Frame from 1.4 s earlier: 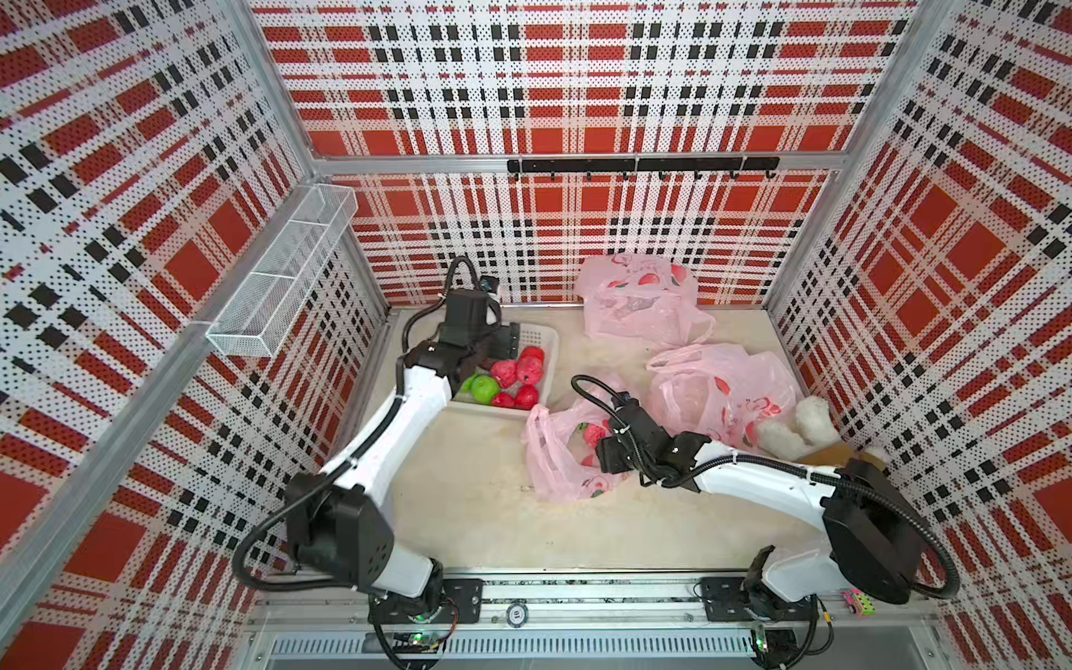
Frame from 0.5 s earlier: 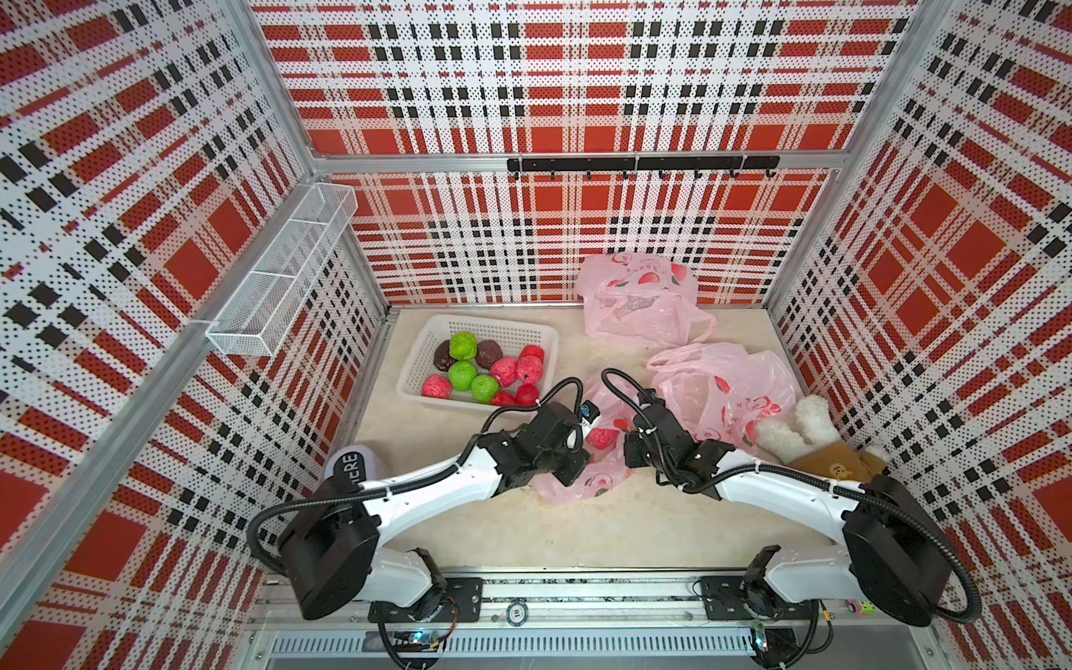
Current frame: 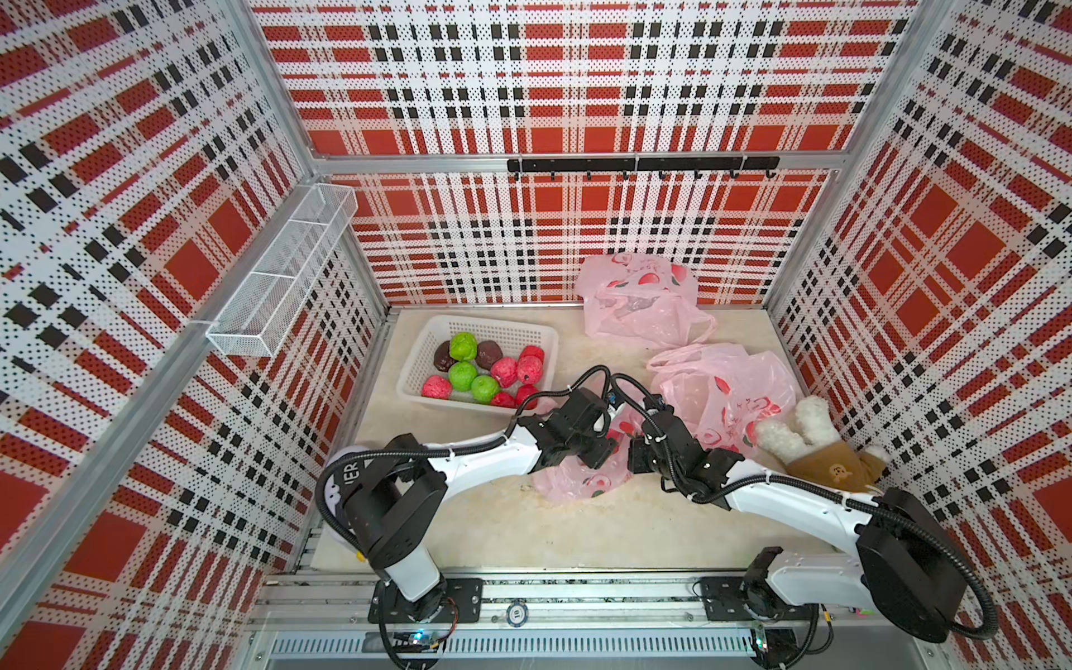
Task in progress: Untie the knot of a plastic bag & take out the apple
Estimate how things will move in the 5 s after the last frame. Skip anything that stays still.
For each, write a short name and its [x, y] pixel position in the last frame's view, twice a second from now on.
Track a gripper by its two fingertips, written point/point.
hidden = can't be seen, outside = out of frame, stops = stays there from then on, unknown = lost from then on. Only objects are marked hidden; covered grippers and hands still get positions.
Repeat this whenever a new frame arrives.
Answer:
pink plastic bag: [585, 452] [587, 448] [589, 443] [591, 439] [587, 434] [585, 432] [585, 432] [585, 432] [587, 430] [592, 430] [597, 431]
red apple: hidden hidden hidden [596, 420] [547, 387] [501, 345] hidden hidden hidden hidden [511, 343]
robot's left gripper: [595, 428]/[614, 448] [606, 415]/[628, 438] [596, 421]/[614, 437] [586, 410]/[604, 429] [537, 386]/[558, 404] [479, 316]/[503, 324] [497, 328]/[518, 332] [499, 329]/[528, 337] [571, 351]/[595, 372] [544, 444]/[565, 460] [530, 447]/[554, 460]
robot's right gripper: [630, 444]/[631, 444] [630, 442]/[630, 442] [628, 446]/[628, 446] [630, 446]/[630, 446] [630, 447]/[630, 447] [630, 445]/[630, 445] [631, 447]/[631, 447] [630, 448]/[631, 448] [632, 442]/[632, 442] [624, 457]/[624, 457] [617, 416]/[647, 416]

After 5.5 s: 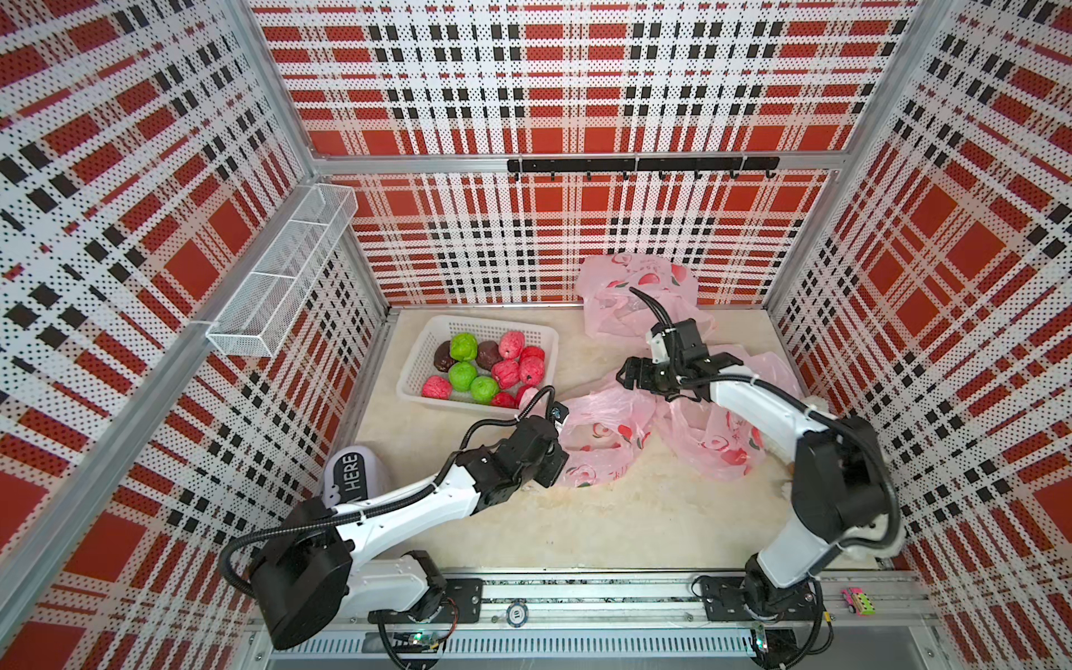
red apple: hidden hidden hidden hidden [593, 467] [593, 466] [593, 464] hidden [591, 446] [571, 442] hidden
robot's left gripper: [542, 440]/[564, 455] [551, 440]/[574, 457] [545, 455]/[569, 471] [563, 448]/[583, 465] [574, 475]/[585, 486] [570, 478]/[586, 493] [579, 450]/[603, 464] [584, 457]/[608, 469] [579, 438]/[600, 451] [562, 442]/[583, 455] [561, 453]/[589, 463]
robot's right gripper: [617, 377]/[646, 383] [602, 391]/[603, 391] [592, 372]/[593, 372] [615, 411]/[616, 411] [624, 423]/[625, 423] [624, 424]/[624, 424] [621, 428]/[622, 428] [621, 427]/[621, 427] [625, 422]/[626, 422] [621, 415]/[626, 416] [619, 412]/[642, 412]

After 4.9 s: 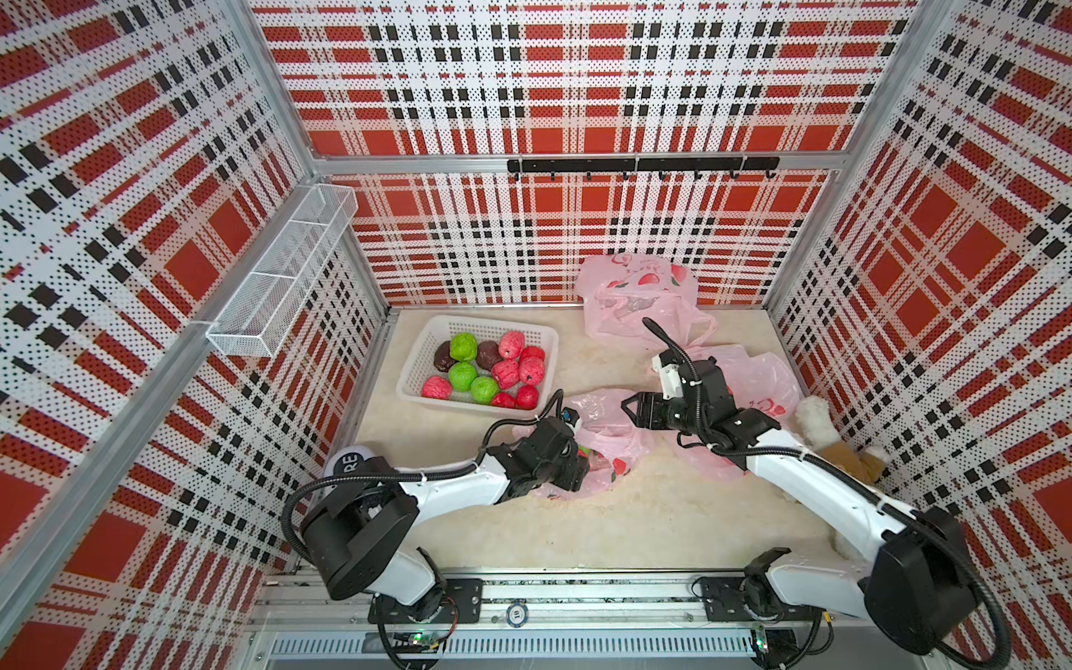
pink plastic bag: [598, 441] [592, 443] [586, 444] [582, 449] [579, 448] [577, 446] [578, 446] [578, 446] [575, 446] [570, 447] [579, 447]
robot's left gripper: [561, 456]/[587, 467] [555, 451]/[587, 457] [551, 452]/[583, 453] [558, 462]/[591, 469] [554, 447]/[584, 457] [524, 401]/[552, 408] [466, 360]/[495, 359] [440, 357]/[476, 354] [456, 341]/[494, 344] [512, 410]/[541, 422] [547, 431]/[567, 445]
robot's right gripper: [621, 406]/[643, 407] [608, 449]/[632, 448] [610, 454]/[634, 454] [610, 465]/[634, 465] [615, 467]/[636, 466] [618, 465]/[641, 463] [624, 452]/[649, 450] [622, 450]/[647, 445] [611, 449]/[638, 441] [596, 453]/[627, 436] [601, 453]/[612, 445]

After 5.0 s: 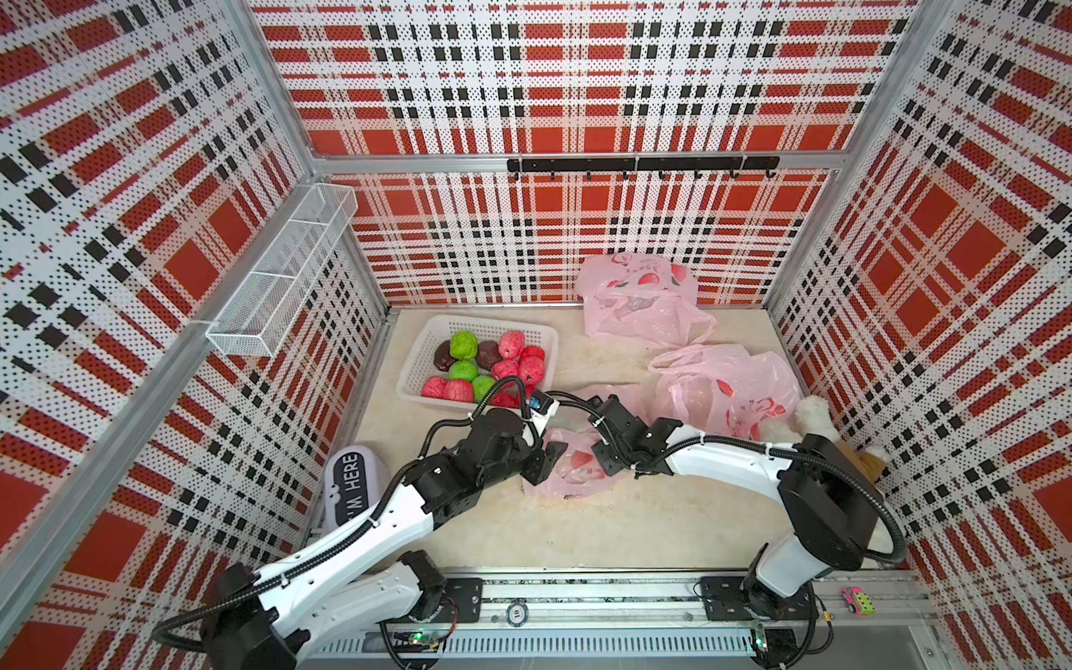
pink plastic bag: [578, 447] [590, 441] [595, 444] [596, 449] [597, 454] [598, 458] [601, 462] [603, 464] [606, 456] [603, 449] [605, 447]
green apple: hidden [583, 447] hidden hidden hidden hidden hidden hidden hidden [541, 461] [521, 427]
robot's left gripper: [546, 432]/[566, 446] [557, 453]/[575, 467] [570, 465]/[590, 480] [559, 467]/[581, 480] [547, 472]/[569, 483] [542, 469]/[567, 482] [541, 470]/[573, 490] [556, 447]/[587, 464] [558, 442]/[581, 456] [537, 450]/[561, 466] [510, 407]/[538, 422]
robot's right gripper: [599, 454]/[615, 444] [608, 438]/[609, 437] [604, 431]/[635, 423] [579, 388]/[610, 379] [578, 423]/[581, 421] [582, 410]/[583, 410] [583, 438]/[584, 438] [571, 451]/[572, 451] [588, 435]/[588, 435] [599, 424]/[600, 424] [608, 402]/[608, 402]

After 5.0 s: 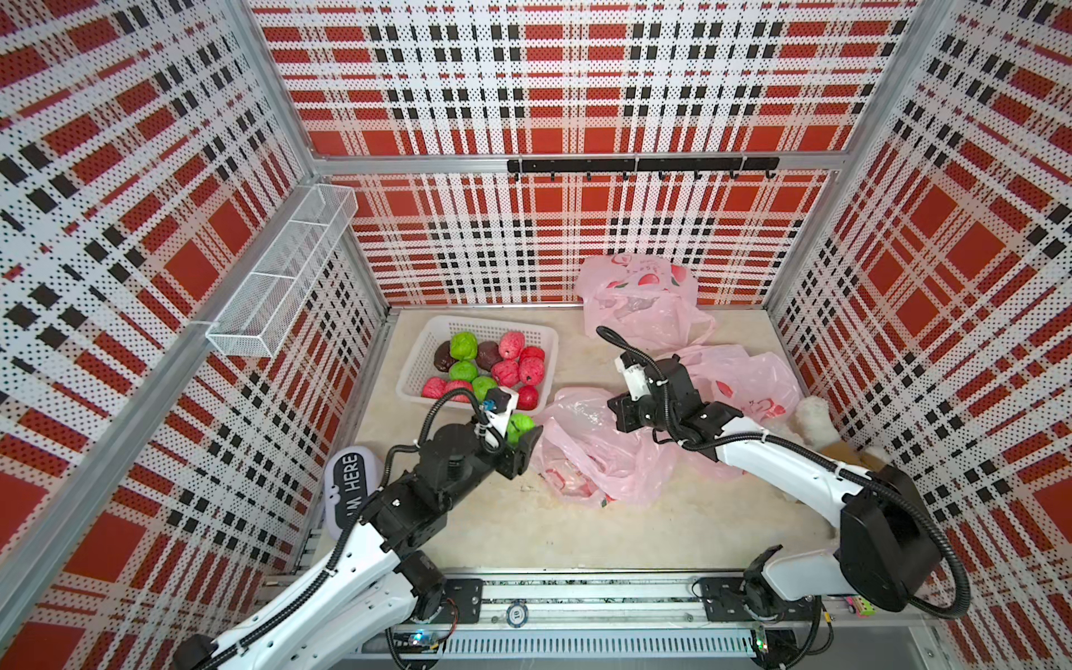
pink plastic bag: [605, 447] [605, 449] [605, 450] [604, 449] [603, 447] [604, 455] [605, 464] [597, 467] [593, 469] [596, 465] [599, 460]
green apple: [521, 427] hidden hidden hidden [506, 382] stops
robot's left gripper: [512, 410]/[540, 426] [466, 357]/[494, 360] [490, 362]/[514, 360] [488, 361]/[519, 359] [467, 378]/[499, 380] [530, 476]/[556, 484] [552, 468]/[573, 476] [548, 462]/[580, 473] [549, 453]/[574, 461] [542, 455]/[565, 466] [541, 462]/[563, 476]
robot's right gripper: [607, 404]/[608, 403] [610, 409]/[611, 409] [606, 417]/[627, 411] [614, 417]/[636, 411] [597, 409]/[618, 403] [574, 417]/[592, 412] [572, 434]/[585, 431] [572, 446]/[580, 444] [572, 451]/[576, 450] [588, 432]/[589, 432] [591, 419]/[591, 418]

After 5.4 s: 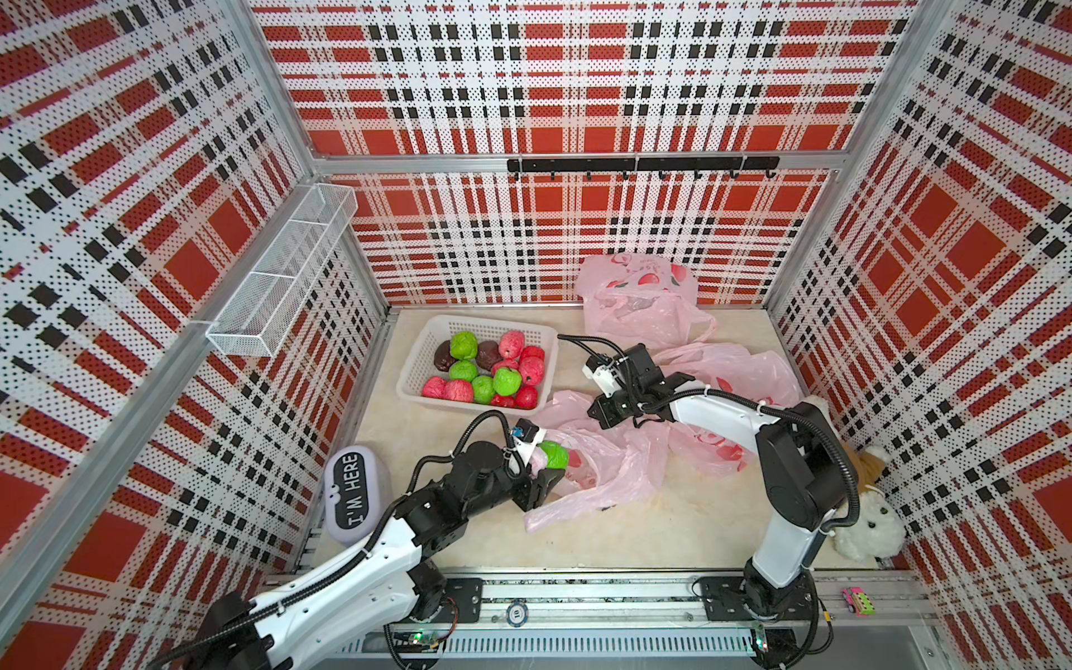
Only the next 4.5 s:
pink plastic bag: [601, 456] [595, 452] [586, 459] stops
green apple: [553, 456] [554, 451] [549, 460] [544, 467] [543, 467] [544, 463] [541, 443] [535, 414] [506, 374] [478, 347]
robot's left gripper: [542, 454]/[562, 471] [543, 454]/[564, 465] [533, 466]/[558, 474] [523, 458]/[552, 463] [524, 461]/[550, 466] [533, 463]/[557, 468] [527, 439]/[550, 444] [527, 410]/[546, 411] [493, 364]/[513, 361] [467, 349]/[490, 342]
robot's right gripper: [590, 413]/[590, 413] [593, 416]/[612, 408] [572, 449]/[594, 436] [568, 464]/[587, 458] [567, 466]/[584, 461] [567, 467]/[583, 462] [567, 463]/[583, 458] [569, 462]/[585, 456] [562, 427]/[584, 418] [598, 403]/[625, 392]

